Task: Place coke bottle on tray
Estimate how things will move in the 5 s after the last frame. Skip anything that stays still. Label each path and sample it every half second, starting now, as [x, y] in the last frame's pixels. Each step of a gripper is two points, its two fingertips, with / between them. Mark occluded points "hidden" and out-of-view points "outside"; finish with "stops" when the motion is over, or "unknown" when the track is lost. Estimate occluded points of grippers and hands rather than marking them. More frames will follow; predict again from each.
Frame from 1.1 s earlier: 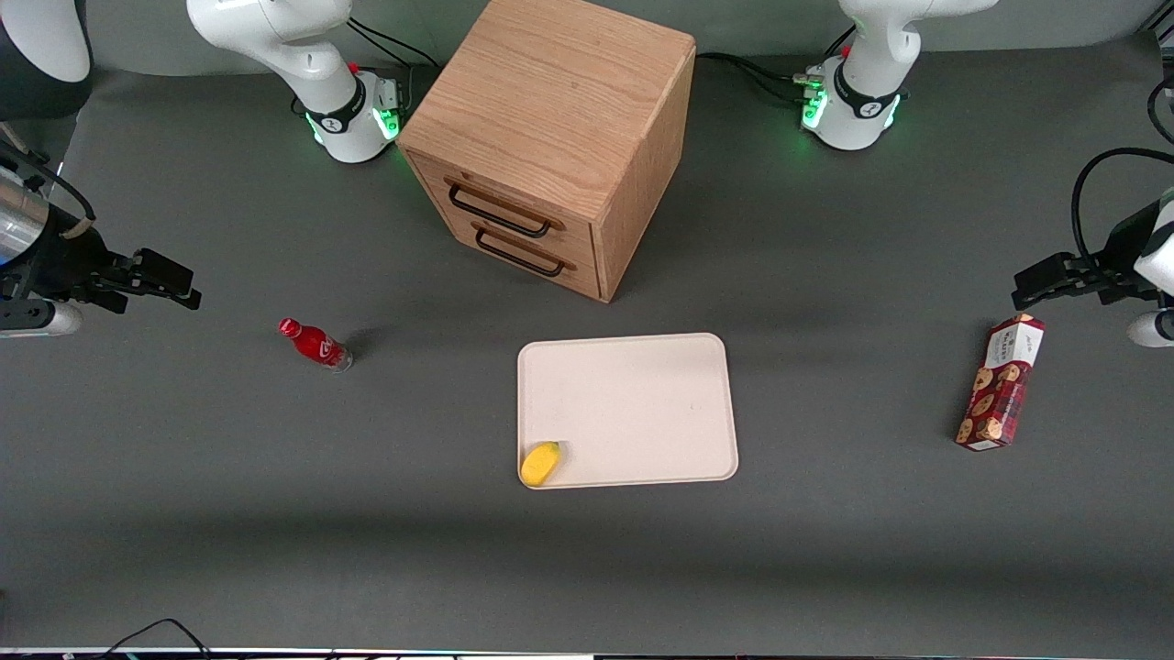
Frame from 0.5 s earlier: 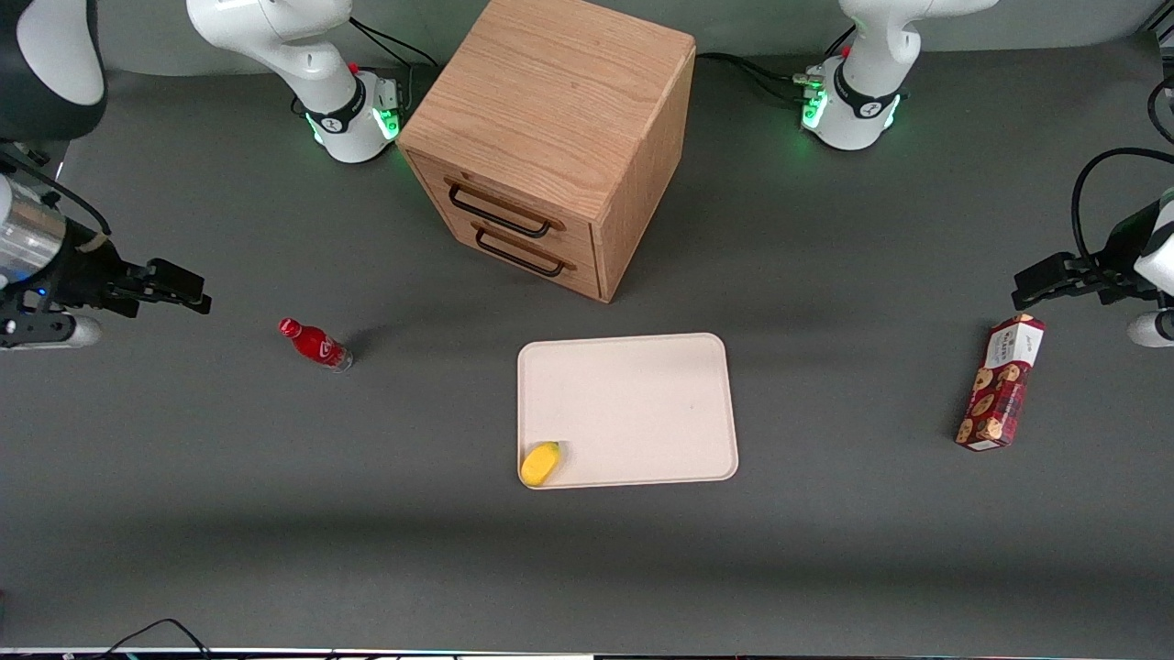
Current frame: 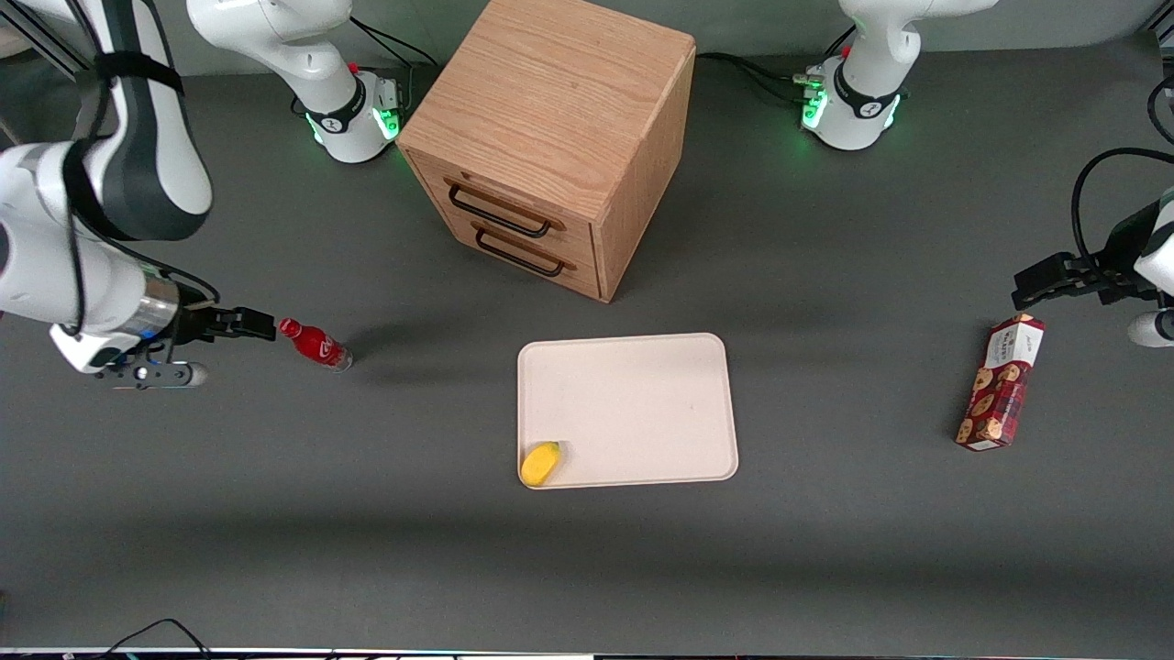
red coke bottle: [315, 343] [315, 343] [315, 343] [315, 343] [315, 343] [312, 346] [257, 326] [347, 345] [452, 368] [524, 389] [536, 396]
gripper: [216, 336]/[272, 335] [256, 334]/[306, 334] [272, 333]/[322, 331] [279, 332]/[324, 330] [293, 335]/[315, 334] [287, 337]/[307, 336] [221, 314]/[246, 312] [273, 284]/[302, 283] [449, 334]/[475, 335] [508, 373]/[531, 376] [521, 384]/[542, 388]

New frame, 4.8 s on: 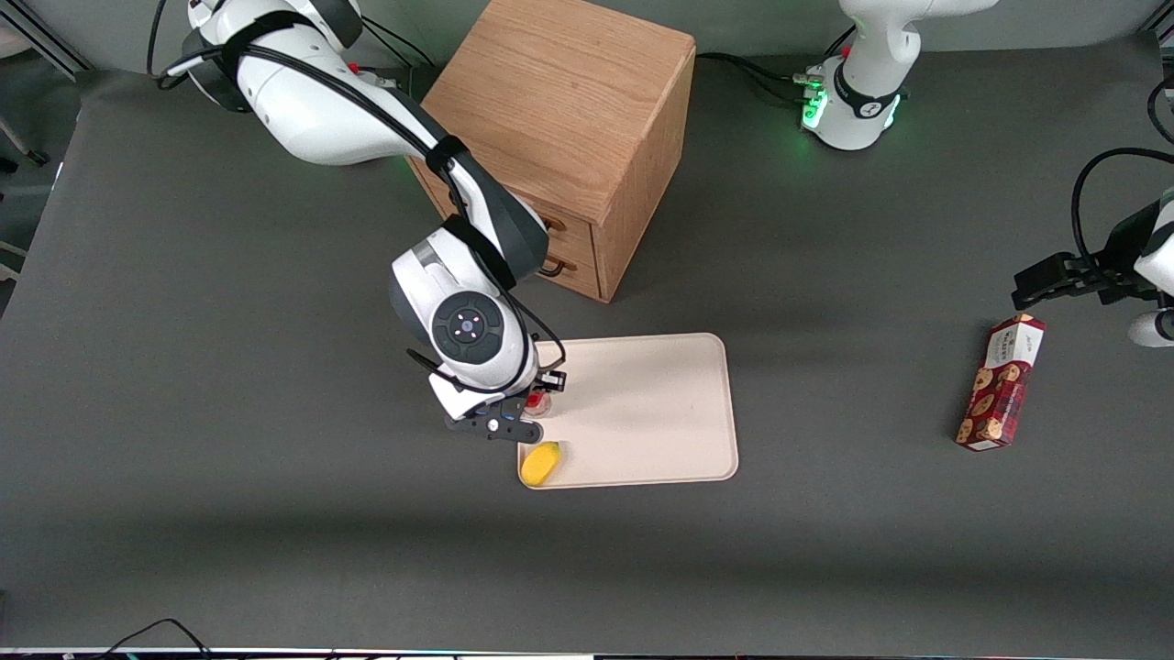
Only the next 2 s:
gripper: [516, 382]/[538, 386] [522, 381]/[549, 385] [489, 386]/[544, 398] [330, 379]/[392, 388] [151, 323]/[212, 325]

